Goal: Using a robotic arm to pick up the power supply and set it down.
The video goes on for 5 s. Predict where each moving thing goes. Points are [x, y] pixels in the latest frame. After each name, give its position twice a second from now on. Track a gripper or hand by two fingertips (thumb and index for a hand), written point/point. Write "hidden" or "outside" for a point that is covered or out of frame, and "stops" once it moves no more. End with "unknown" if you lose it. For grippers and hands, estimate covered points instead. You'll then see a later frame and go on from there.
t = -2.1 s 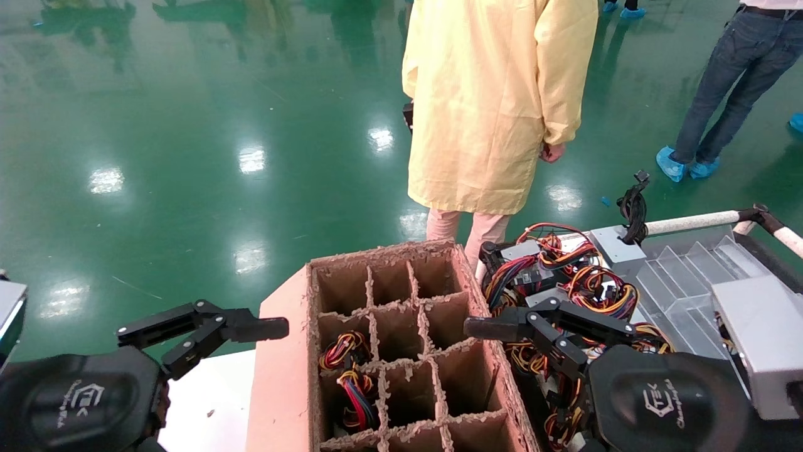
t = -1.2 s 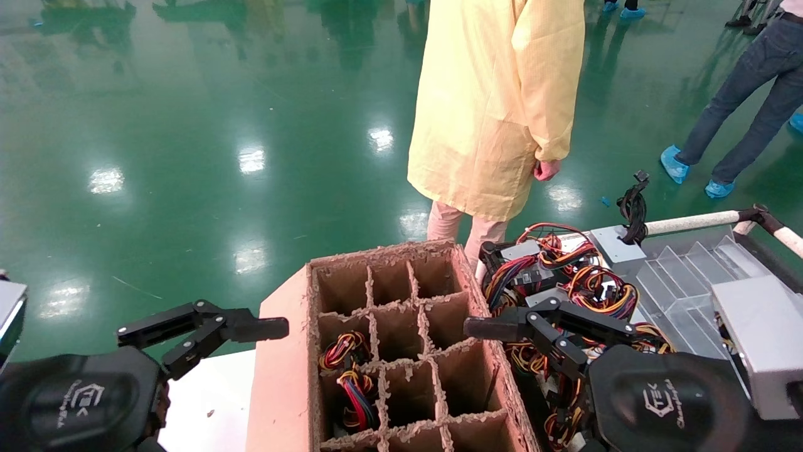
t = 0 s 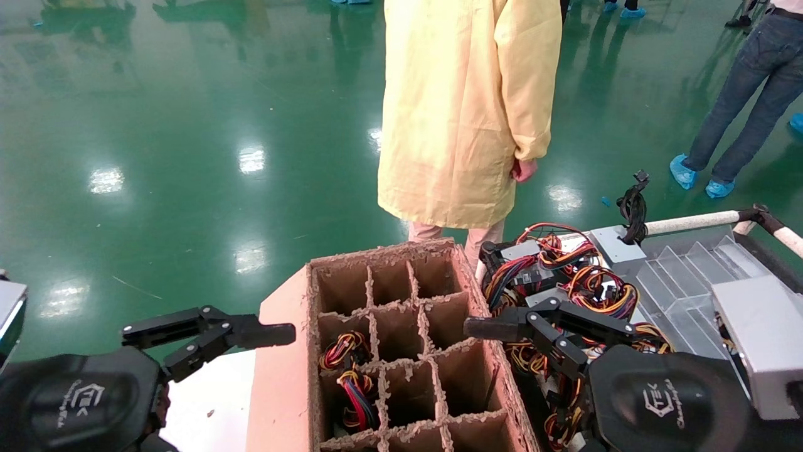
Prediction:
grey power supply with coloured cables: [351, 408] [351, 408] [351, 408] [351, 408] [351, 408] [352, 407] [375, 387] [479, 303] [584, 219] [645, 207] [675, 241]
hand on the left: outside outside [433, 137]/[423, 133] [425, 144]/[404, 138] [419, 144]/[397, 137] [420, 143]/[399, 135] [422, 137]/[405, 128] stops
hand on the right: [512, 175]/[519, 180] [540, 153]/[546, 156] outside outside outside outside outside outside outside outside outside
robot's left gripper: outside/[291, 329] [300, 438]/[303, 346] [310, 405]/[310, 370] [311, 391]/[311, 383] [311, 395]/[311, 378] [305, 423]/[307, 356] outside/[296, 334] outside/[289, 326] stops
robot's right gripper: outside/[475, 349] [437, 448]/[451, 358] [387, 440]/[406, 370] [350, 434]/[371, 371] [350, 415]/[364, 373] [355, 401]/[361, 385] [362, 361]/[365, 355] [415, 218]/[418, 213] [582, 78]/[586, 73] [741, 88]/[746, 84] [770, 140]/[774, 137]

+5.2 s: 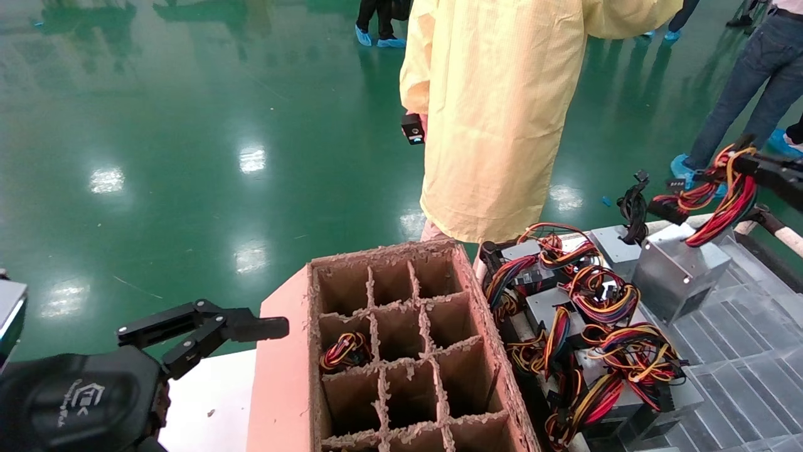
grey power supply with coloured cables: [688, 255] [663, 271] [660, 276] [681, 273] [715, 257] [657, 270] [670, 275] [683, 279] [693, 282] [686, 290] [688, 279]
hand on the left: [425, 138]/[409, 132] [424, 137]/[407, 131] [421, 137]/[406, 131] [422, 138]/[407, 133] [424, 153]/[408, 143] [418, 168]/[406, 156] outside outside outside outside outside
hand on the right: outside outside [557, 153]/[566, 159] [553, 167]/[561, 173] [560, 164]/[567, 169] [545, 169]/[553, 177] [484, 169]/[485, 177] [423, 169]/[417, 177] [368, 175]/[358, 182] [330, 159]/[321, 167] [311, 156]/[304, 163]
robot's right gripper: [755, 159]/[760, 156] [714, 198]/[718, 197] [724, 218]/[728, 218] [778, 213]/[782, 214] [784, 194]/[788, 194] [739, 207]/[742, 208] [744, 245]/[748, 246] [780, 245]/[784, 246] [801, 235]/outside [779, 237]/[784, 238] [766, 224]/[770, 224]

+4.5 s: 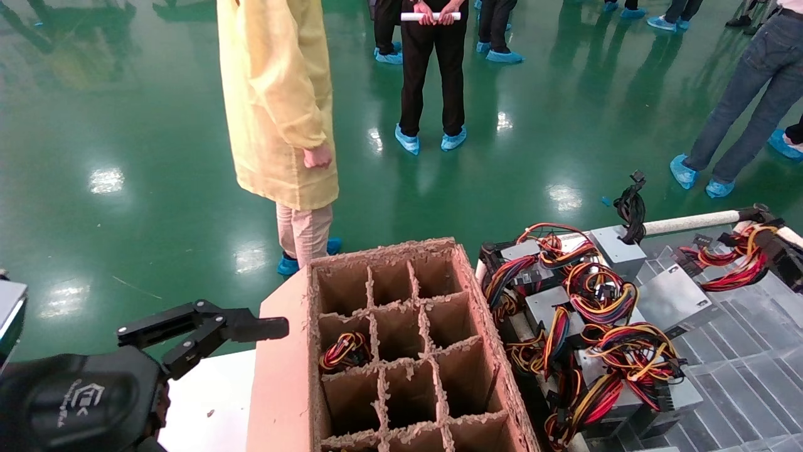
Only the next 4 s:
grey power supply with coloured cables: [686, 290] [688, 279] [670, 290] [659, 297] stops
hand on the right: [330, 159]/[321, 167] [311, 156]/[304, 163] [346, 177]/[337, 185] [363, 186]/[353, 195] [354, 178]/[344, 187] stops
robot's right gripper: [779, 237]/[784, 238] [766, 224]/[770, 224] [730, 236]/[734, 236] [718, 249]/[721, 249] [714, 249]/[718, 248] [710, 247]/[721, 247] [694, 232]/[720, 228] [664, 221]/[698, 206] [612, 231]/[643, 199]

